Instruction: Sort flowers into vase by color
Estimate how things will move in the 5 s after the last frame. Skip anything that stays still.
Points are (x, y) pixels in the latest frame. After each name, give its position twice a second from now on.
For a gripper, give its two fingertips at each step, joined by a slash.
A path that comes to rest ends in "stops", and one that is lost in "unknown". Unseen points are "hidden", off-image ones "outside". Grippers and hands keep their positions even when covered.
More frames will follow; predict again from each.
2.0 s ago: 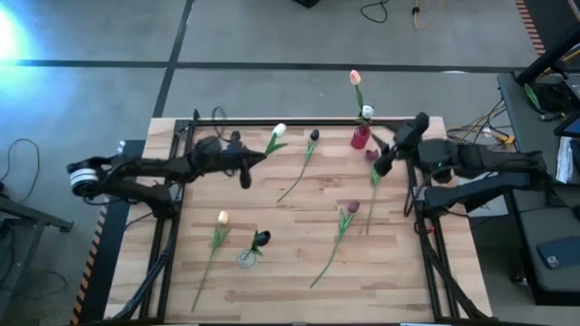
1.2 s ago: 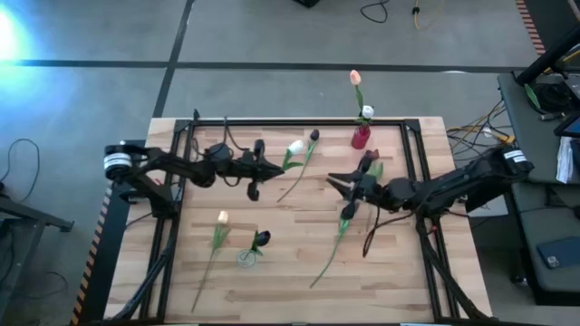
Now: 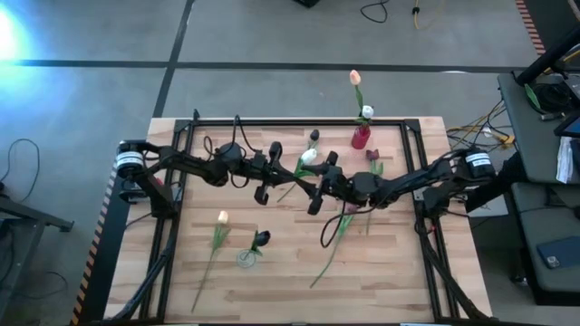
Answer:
white tulip: (298, 171) (302, 168) (328, 154) (368, 132) (399, 112) (395, 102) (388, 99) (381, 99) (378, 105) (379, 105) (371, 107)
robot's left gripper: (297, 178)/(297, 178) (298, 174)/(297, 177) (294, 168)/(292, 177) (290, 167)/(288, 177) (290, 166)/(289, 176) (290, 166)/(289, 176) (290, 166)/(289, 176) (290, 166)/(289, 176) (289, 165)/(288, 175) stops
robot's right gripper: (293, 176)/(297, 166) (296, 169)/(297, 169) (324, 152)/(325, 152) (376, 131)/(376, 131) (394, 112)/(394, 112) (389, 101)/(390, 101) (383, 99)/(383, 99) (377, 96)/(381, 95) (376, 98)/(385, 95) (383, 100)/(396, 96) (373, 103)/(388, 98)

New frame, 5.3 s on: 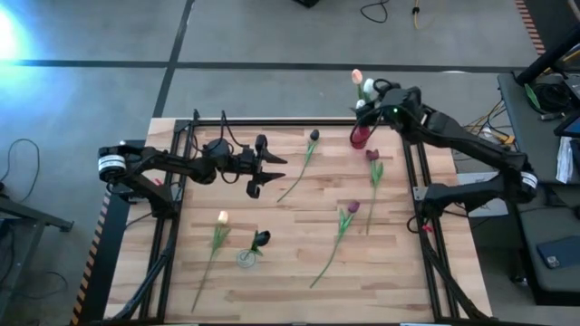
pale peach tulip: (212, 254) (212, 254) (212, 254) (212, 254) (212, 254) (212, 254) (212, 255) (219, 242) (238, 209) (264, 187) (289, 187)
robot's left gripper: (287, 163)/(285, 174) (286, 163)/(285, 173) (270, 178)/(270, 178) (246, 205)/(246, 205) (219, 228)/(219, 228) (213, 235)/(217, 242) (214, 237)/(218, 244) (217, 241)/(218, 241) (244, 202)/(244, 202) (267, 186)/(267, 186) (291, 186)/(291, 186)
robot's right gripper: (368, 98)/(384, 92) (383, 92)/(397, 85) (376, 120)/(376, 120) (360, 155)/(360, 155) (359, 160)/(359, 160) (359, 160)/(359, 160) (359, 160)/(359, 160) (359, 160)/(359, 160) (359, 160)/(359, 160) (349, 178)/(349, 178) (326, 187)/(329, 176)

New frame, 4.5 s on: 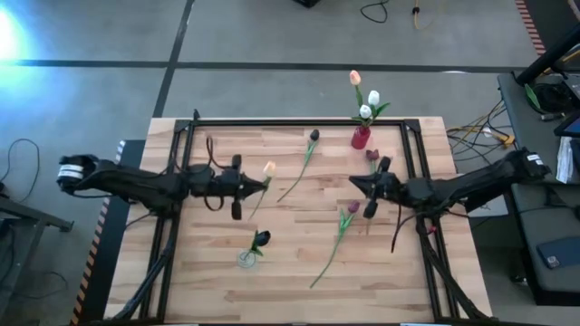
pale peach tulip: (264, 187) (289, 187) (297, 186) (299, 184) (319, 169) (351, 144) (387, 126) (418, 118) (420, 105) (395, 97) (389, 99)
robot's left gripper: (267, 186)/(267, 186) (291, 186)/(291, 186) (299, 187)/(299, 187) (299, 188)/(299, 188) (299, 182)/(299, 185) (297, 181)/(296, 191) stops
robot's right gripper: (349, 178)/(349, 178) (326, 187)/(329, 176) (302, 193)/(306, 181) (297, 187)/(299, 178) (299, 178)/(299, 177) (341, 140)/(341, 139) (387, 120)/(388, 120) (419, 112)/(420, 112) (419, 99)/(419, 99) (401, 89)/(402, 89) (394, 88)/(394, 88)

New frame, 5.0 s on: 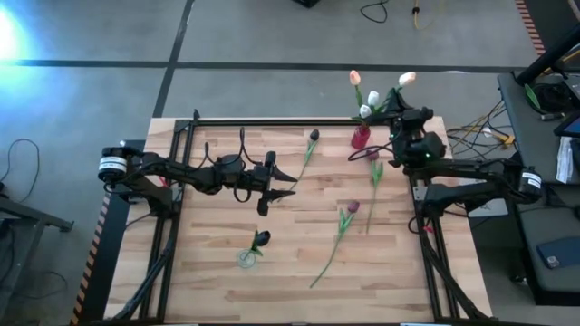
pale peach tulip: (389, 99) (383, 99) (371, 108) (368, 113) (372, 116) stops
robot's left gripper: (297, 181)/(296, 191) (297, 181)/(296, 191) (297, 181)/(296, 191) (297, 181)/(296, 191) (297, 181)/(296, 191) (296, 181)/(295, 191) (292, 189)/(291, 191) (292, 196)/(292, 196) (295, 194)/(295, 194) (290, 186)/(290, 186) (274, 180)/(274, 180)
robot's right gripper: (394, 88)/(394, 88) (386, 89)/(388, 88) (370, 92)/(378, 90) (367, 92)/(380, 88) (368, 86)/(385, 79) (367, 90)/(374, 85) (363, 126)/(363, 126) (360, 173)/(360, 173) (373, 179)/(381, 175) stops

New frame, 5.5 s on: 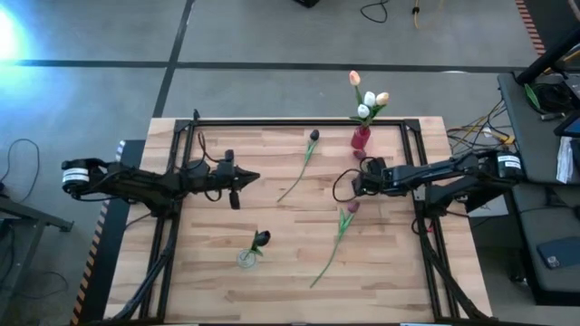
burgundy tulip: (367, 181) (334, 185) (302, 187) (283, 186) (278, 186) (273, 187) (271, 182) (270, 178) (246, 189) (225, 209) (224, 222)
robot's left gripper: (260, 175)/(260, 175) (253, 172)/(253, 172) (254, 179)/(254, 179) (263, 183)/(262, 189) (279, 184)/(277, 191) (282, 187)/(280, 192) (282, 184)/(282, 184) (279, 181)/(279, 181) (252, 192)/(252, 192) (237, 208)/(237, 208) (234, 228)/(234, 228)
robot's right gripper: (370, 176)/(370, 176) (336, 184)/(336, 184) (300, 193)/(301, 192) (275, 183)/(275, 183) (271, 183)/(272, 183) (271, 184)/(271, 183) (271, 181)/(274, 174) (287, 178)/(292, 168) (305, 177)/(305, 177) stops

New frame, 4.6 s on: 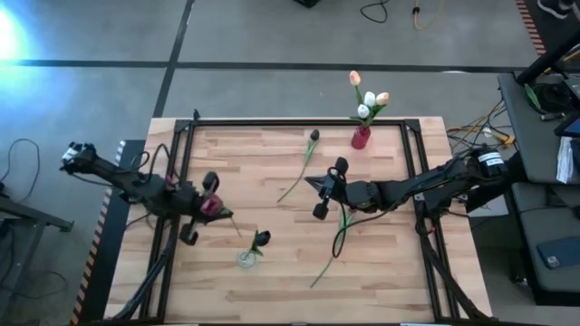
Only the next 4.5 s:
burgundy tulip: (221, 213) (224, 224) (227, 236) (229, 244) (231, 246) (236, 250) (246, 250) (254, 250) stops
clear glass vase: (246, 259) (243, 262) (241, 266) (239, 273) (243, 266) stops
black tulip: (256, 245) (253, 247) (250, 249) (246, 254) (250, 244) stops
robot's left gripper: (233, 215)/(233, 215) (235, 230)/(235, 230) (235, 241)/(235, 241) (240, 243)/(240, 243) (238, 245)/(238, 245) (242, 250)/(242, 250) (244, 247)/(241, 254) (239, 242)/(235, 253) (242, 213)/(242, 220) (257, 202)/(257, 202)

